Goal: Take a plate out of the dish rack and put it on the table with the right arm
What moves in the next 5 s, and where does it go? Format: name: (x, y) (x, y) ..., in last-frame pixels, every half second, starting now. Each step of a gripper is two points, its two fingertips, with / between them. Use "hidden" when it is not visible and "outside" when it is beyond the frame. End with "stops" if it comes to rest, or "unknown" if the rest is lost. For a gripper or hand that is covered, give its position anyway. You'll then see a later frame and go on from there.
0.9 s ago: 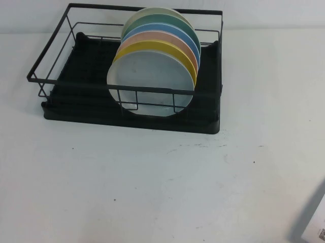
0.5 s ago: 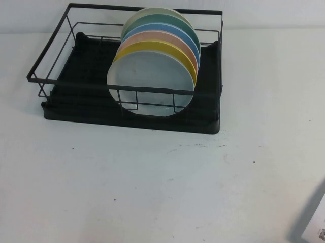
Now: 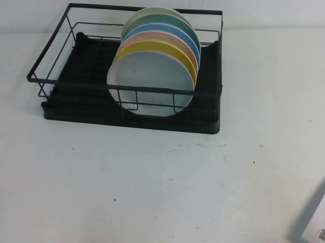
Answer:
grey plate: (150, 84) (150, 84) (150, 84) (150, 84) (150, 84) (150, 84) (150, 83) (152, 83) (152, 81) (151, 79) (139, 55)
robot's right gripper: outside outside outside (320, 131)/(320, 131) (256, 85)/(256, 85) (174, 75)/(180, 69) (170, 73)/(180, 62) (173, 70)/(182, 58) (174, 76)/(181, 67) (179, 63)/(181, 60) outside

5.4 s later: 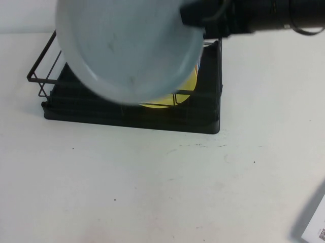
grey plate: (129, 35) (142, 85) (154, 135) (161, 165) stops
robot's right gripper: (187, 16)/(189, 15) (184, 143)/(186, 142) (192, 160)/(195, 161) (198, 165)/(200, 165) (197, 165)/(201, 166) (191, 164)/(207, 168) (222, 144)/(228, 143) (290, 158)/(290, 158) (320, 165)/(320, 165) outside outside

